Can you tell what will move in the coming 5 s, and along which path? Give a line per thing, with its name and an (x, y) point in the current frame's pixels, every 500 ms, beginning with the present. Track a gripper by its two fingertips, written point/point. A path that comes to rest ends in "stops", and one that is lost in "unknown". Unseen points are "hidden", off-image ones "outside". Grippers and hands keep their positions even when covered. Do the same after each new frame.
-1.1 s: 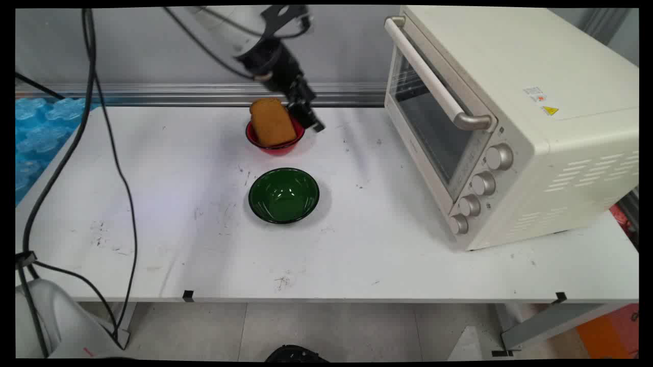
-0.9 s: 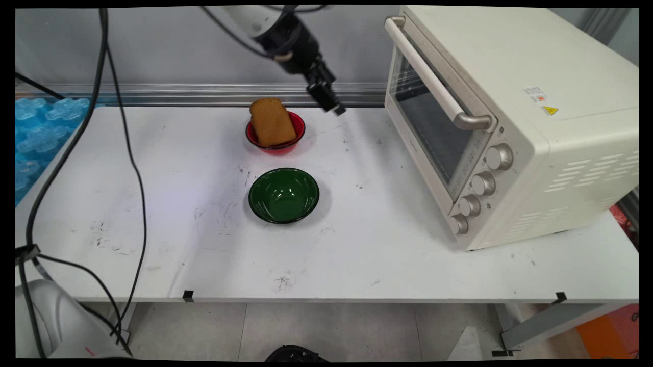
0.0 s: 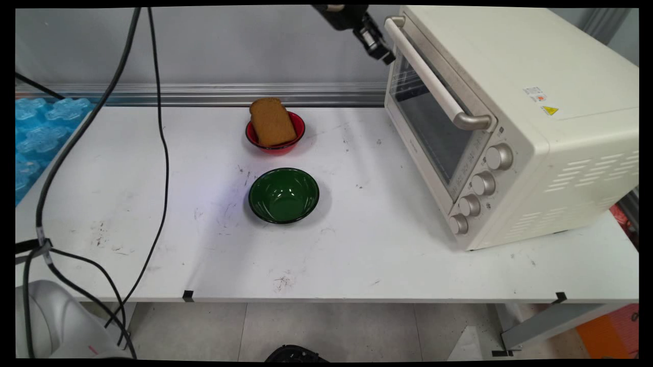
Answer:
toaster oven glass door with handle: (433, 110) (433, 110) (433, 110) (433, 110) (433, 110) (433, 110) (433, 110) (431, 110) (426, 111) (419, 114) (411, 117)
black robot gripper: (390, 61)/(385, 56) (403, 51)/(398, 46) (414, 49)/(409, 45) (425, 53)/(420, 48) (434, 56)/(429, 51) (441, 60)/(436, 55) (441, 68)/(436, 62) (439, 75)/(434, 69) (431, 82)/(425, 75) (416, 91)/(411, 85) (402, 101)/(397, 94)

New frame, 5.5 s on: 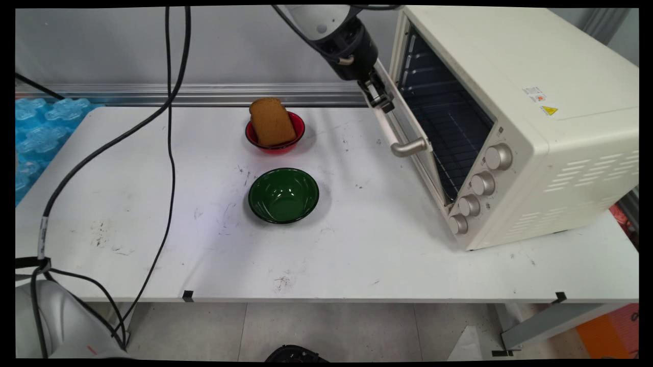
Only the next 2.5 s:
toaster oven glass door with handle: (404, 120) (396, 124) (390, 129) (383, 134) (378, 139) (374, 145)
black robot gripper: (389, 110)/(384, 103) (373, 116)/(368, 109) (358, 124)/(353, 116) (346, 134)/(341, 126) (335, 146)/(330, 138) (326, 154)/(322, 146)

